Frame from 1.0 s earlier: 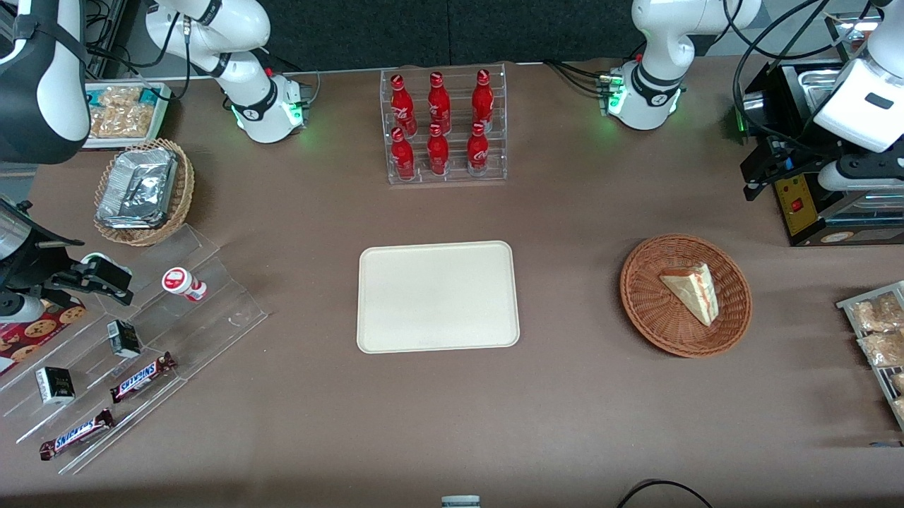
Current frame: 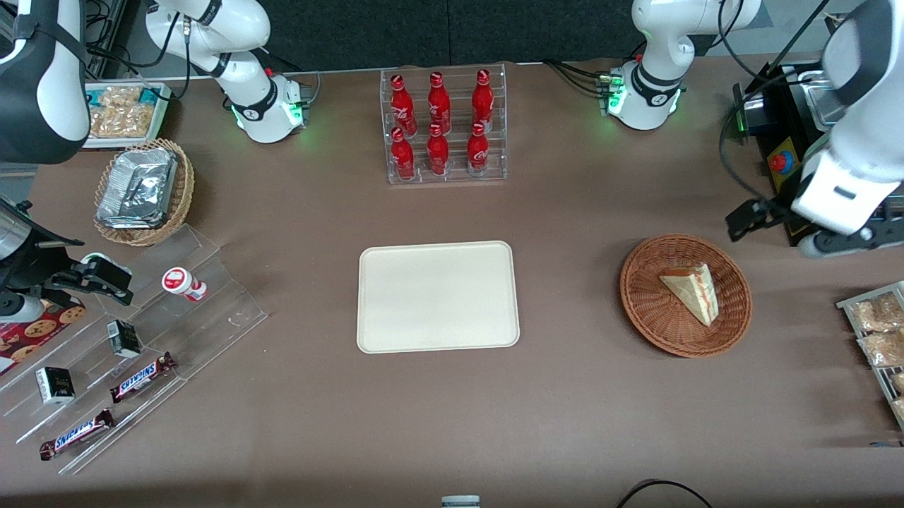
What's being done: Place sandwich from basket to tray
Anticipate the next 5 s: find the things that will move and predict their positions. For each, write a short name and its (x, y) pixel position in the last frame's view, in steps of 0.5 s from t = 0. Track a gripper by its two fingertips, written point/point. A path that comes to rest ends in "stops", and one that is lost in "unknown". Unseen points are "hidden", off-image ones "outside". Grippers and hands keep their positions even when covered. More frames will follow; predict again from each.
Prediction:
wrapped triangular sandwich: (694, 292) (694, 292) (694, 292) (694, 293) (697, 299) (676, 310) (596, 308) (529, 307) (474, 308) (440, 309) (439, 310)
gripper: (734, 236)/(788, 227) (713, 270)/(754, 256) (692, 285)/(727, 267) (679, 290)/(710, 271) (685, 290)/(699, 281) (675, 302)/(687, 296) (590, 299)/(598, 295) (502, 292)/(509, 290) (456, 297)/(463, 296) (437, 295)/(443, 294) (431, 302)/(449, 303)

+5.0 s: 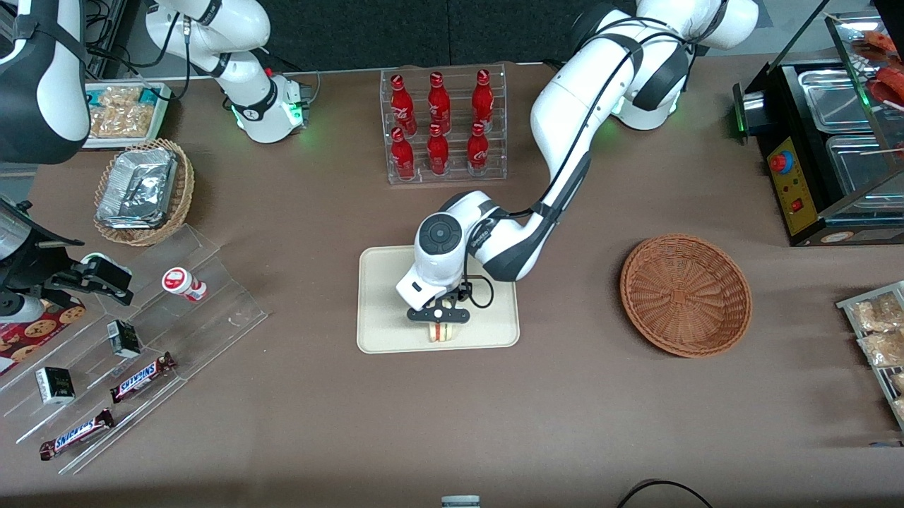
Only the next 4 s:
gripper: (430, 302)/(450, 302) (421, 306)/(460, 306) (462, 309)/(506, 309) (562, 294)/(608, 296) (653, 245)/(702, 250) (735, 187)/(795, 189) (739, 183)/(800, 184) (737, 183)/(799, 185) (754, 178)/(818, 179)

